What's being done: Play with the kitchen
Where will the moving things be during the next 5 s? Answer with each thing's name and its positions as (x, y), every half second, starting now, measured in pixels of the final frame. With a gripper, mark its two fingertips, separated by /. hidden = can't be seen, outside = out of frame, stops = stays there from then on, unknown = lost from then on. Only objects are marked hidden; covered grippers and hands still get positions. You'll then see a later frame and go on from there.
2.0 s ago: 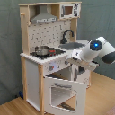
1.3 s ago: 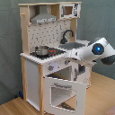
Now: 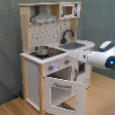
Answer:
gripper: (72, 54)/(81, 56) (72, 56)/(80, 57) (71, 55)/(79, 56) (73, 56)/(80, 59) (75, 59)/(81, 62) (76, 60)/(82, 64) (75, 55)/(80, 61) (75, 59)/(80, 64) (73, 60)/(78, 64) (72, 60)/(76, 64) (70, 60)/(74, 64)

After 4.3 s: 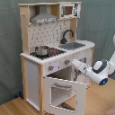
gripper: (72, 60)/(77, 64) (70, 60)/(75, 64) (68, 61)/(72, 65) (67, 61)/(70, 65) (64, 61)/(68, 65) (66, 59)/(69, 64) (67, 62)/(67, 62) stops

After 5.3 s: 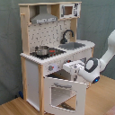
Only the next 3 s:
gripper: (67, 61)/(67, 61) (67, 61)/(67, 61) (67, 61)/(67, 61) (64, 63)/(71, 60) (64, 63)/(71, 61) (65, 65)/(71, 64) (65, 67)/(72, 66)

